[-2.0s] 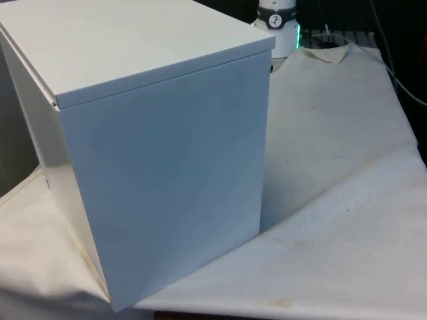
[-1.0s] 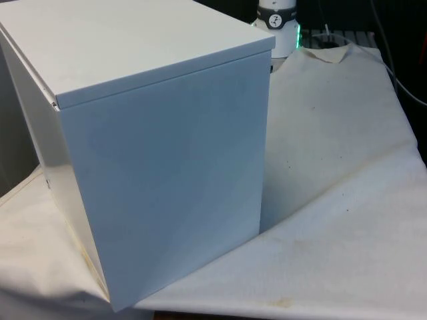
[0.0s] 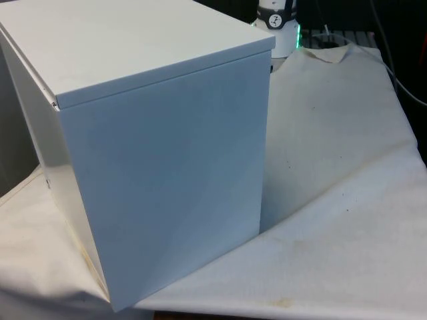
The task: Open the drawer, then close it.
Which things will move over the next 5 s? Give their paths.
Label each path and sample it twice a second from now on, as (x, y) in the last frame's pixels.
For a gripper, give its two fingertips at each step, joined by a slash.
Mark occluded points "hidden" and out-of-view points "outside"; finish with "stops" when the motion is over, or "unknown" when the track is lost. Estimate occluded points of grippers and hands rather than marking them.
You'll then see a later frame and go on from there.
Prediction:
black robot gripper: (287, 13)/(234, 0) (282, 14)/(228, 0) (277, 18)/(223, 5) (272, 26)/(218, 12) (268, 34)/(214, 19) (264, 36)/(211, 20) (258, 39)/(207, 22) (249, 42)/(210, 28) (236, 44)/(222, 38) (233, 43)/(226, 40) (234, 42)/(228, 39)

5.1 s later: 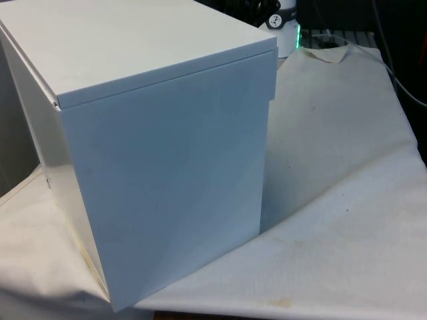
white metal drawer: (142, 54) (144, 53) (146, 51) (157, 44) (182, 43) (203, 40) (214, 40) (214, 37) (213, 36) (218, 36) (227, 35)
black robot gripper: (234, 42)/(229, 39) (235, 40)/(230, 37) (235, 37)/(230, 34) (239, 27)/(234, 24) (257, 27)/(252, 25) (273, 27)/(268, 24) (283, 27)/(278, 25) (281, 23)/(276, 20) (280, 21)/(275, 19) (284, 22)/(279, 19) (292, 23)/(286, 20)

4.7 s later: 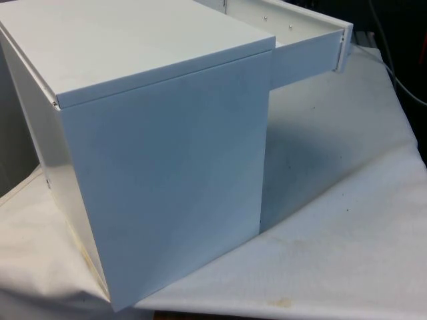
white metal drawer: (222, 36) (230, 35) (227, 44) (224, 52) (224, 52) (224, 52) (224, 52) (224, 52) (221, 51) (214, 47) (207, 44)
black robot gripper: (288, 23)/(282, 20) (295, 23)/(289, 20) (312, 30)/(283, 21) (329, 38)/(281, 24) (338, 47)/(295, 30) (338, 51)/(298, 32) (329, 54)/(297, 34) (314, 54)/(293, 38) (299, 49)/(287, 40) (287, 42)/(278, 36) (274, 36)/(269, 33)

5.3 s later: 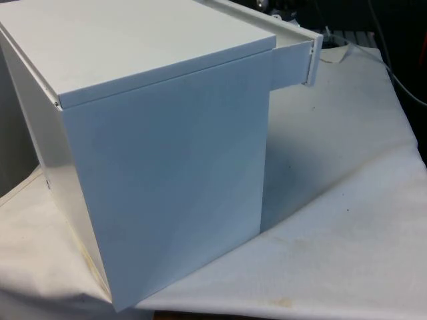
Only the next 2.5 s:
white metal drawer: (191, 44) (161, 49) hidden hidden hidden hidden
black robot gripper: (262, 32)/(256, 29) (234, 28)/(229, 26) (217, 28)/(212, 25) (207, 18)/(202, 15) outside outside

